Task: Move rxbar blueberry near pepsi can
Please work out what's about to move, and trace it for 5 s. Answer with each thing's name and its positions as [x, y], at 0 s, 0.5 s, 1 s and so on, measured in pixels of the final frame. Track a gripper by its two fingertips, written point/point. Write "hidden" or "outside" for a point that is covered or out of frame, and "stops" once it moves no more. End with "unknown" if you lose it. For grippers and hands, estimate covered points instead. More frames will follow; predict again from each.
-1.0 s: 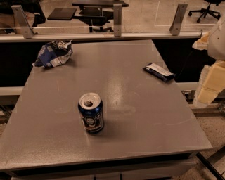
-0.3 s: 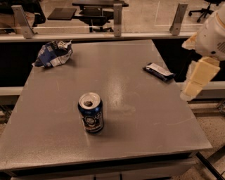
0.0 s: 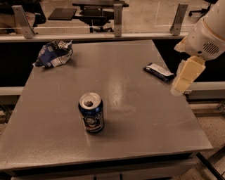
dark blue rxbar snack bar: [159, 72] [159, 72] [159, 72] [159, 72] [159, 72] [159, 72] [158, 69] [155, 74] [151, 76] [143, 82] [133, 88]
robot gripper with yellow fingers: [175, 93]/[175, 48] [165, 86]/[169, 50] [162, 83]/[168, 52] [160, 81]/[168, 52] [158, 80]/[166, 53] [156, 78]/[161, 61] [156, 73]/[158, 63] [152, 78]/[155, 67] [149, 81]/[150, 69] [142, 87]/[142, 74] [133, 94]/[131, 80]

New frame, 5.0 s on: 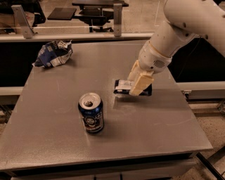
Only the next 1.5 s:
dark blue rxbar snack bar: [133, 88] [128, 93] [123, 98] [119, 101]
robot gripper with yellow fingers: [133, 94]/[131, 80] [129, 99]/[125, 84] [124, 104]/[120, 89] [121, 107]/[116, 92]

